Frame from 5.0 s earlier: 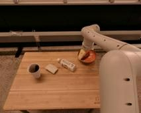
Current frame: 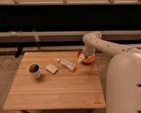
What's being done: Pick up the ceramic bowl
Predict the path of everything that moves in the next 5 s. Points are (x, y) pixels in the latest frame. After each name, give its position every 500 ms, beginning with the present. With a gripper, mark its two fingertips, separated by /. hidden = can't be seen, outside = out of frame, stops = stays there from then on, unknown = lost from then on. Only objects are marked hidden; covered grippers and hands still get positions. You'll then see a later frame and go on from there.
robot's right gripper: (78, 62)/(91, 56) (77, 63)/(90, 57) (76, 64)/(89, 57) (76, 64)/(89, 58) (75, 64)/(89, 58) (74, 65)/(88, 59) (73, 66)/(87, 61) (71, 67)/(86, 62) (69, 70)/(84, 64) (67, 71)/(82, 66) (65, 71)/(81, 67)

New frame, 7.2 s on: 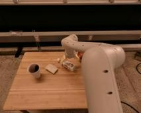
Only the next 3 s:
robot's right gripper: (62, 63)/(76, 60) (61, 56)/(75, 53) (66, 56)/(80, 54) (69, 56)/(83, 56) (72, 58)/(86, 58) (74, 61)/(86, 61) (77, 61)/(82, 61)

